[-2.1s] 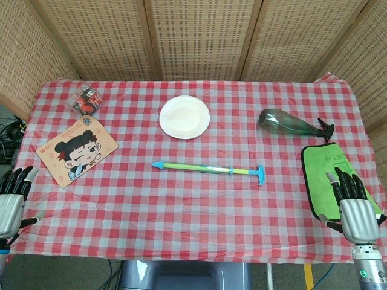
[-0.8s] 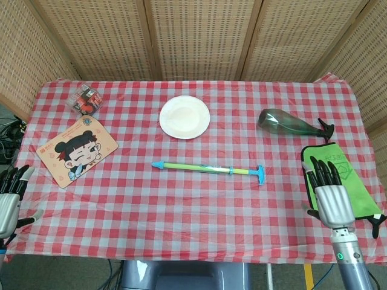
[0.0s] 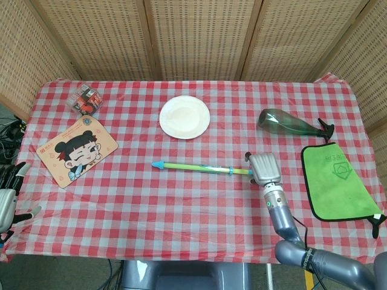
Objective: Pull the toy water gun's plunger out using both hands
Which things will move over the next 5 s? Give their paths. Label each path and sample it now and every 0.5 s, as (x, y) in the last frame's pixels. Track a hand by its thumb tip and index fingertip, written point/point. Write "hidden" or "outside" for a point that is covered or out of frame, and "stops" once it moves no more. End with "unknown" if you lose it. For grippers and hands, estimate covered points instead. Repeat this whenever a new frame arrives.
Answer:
green and blue toy water gun: (209, 170) (209, 170) (210, 169) (208, 170) (206, 168) (207, 159) (206, 148) (203, 145) (197, 146) (193, 149) (189, 152)
left robot hand: (40, 208)/(29, 164) (40, 207)/(31, 164) (40, 207)/(30, 163) (40, 207)/(30, 163) (43, 205)/(33, 160) (49, 194)/(41, 149) (62, 175)/(59, 127) (82, 159)/(85, 115) (98, 148)/(104, 118) (114, 145)/(117, 128) (122, 150)/(127, 132)
right robot hand: (251, 180)/(247, 161) (249, 179)/(246, 165) (250, 179)/(248, 167) (249, 179)/(247, 167) (249, 175)/(247, 164) (250, 165)/(248, 155) (249, 159)/(247, 148) (246, 158)/(244, 146) (242, 157)/(240, 146) (237, 159)/(236, 149) (233, 161)/(232, 151)

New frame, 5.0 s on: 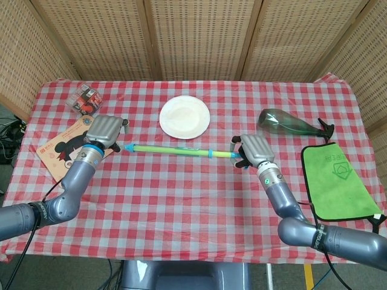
green and blue toy water gun: (189, 152) (187, 154) (188, 153) (189, 155) (190, 157) (187, 159) (186, 158) (188, 158) (190, 163) (191, 177) (190, 182)
left robot hand: (122, 149)/(126, 132) (131, 155)/(137, 139) (135, 158)/(141, 143) (137, 159)/(141, 147) (134, 165)/(137, 153) (122, 167)/(124, 156) (112, 171)/(116, 158) (109, 173)/(112, 159) (108, 175)/(113, 156) (107, 179)/(119, 147) (108, 181)/(121, 144)
right robot hand: (233, 161)/(232, 151) (232, 162)/(230, 152) (232, 163)/(231, 153) (233, 163)/(232, 153) (238, 163)/(237, 153) (247, 163)/(246, 153) (258, 160)/(256, 149) (265, 157)/(264, 147) (272, 161)/(269, 146) (280, 173)/(275, 147) (284, 175)/(280, 136)

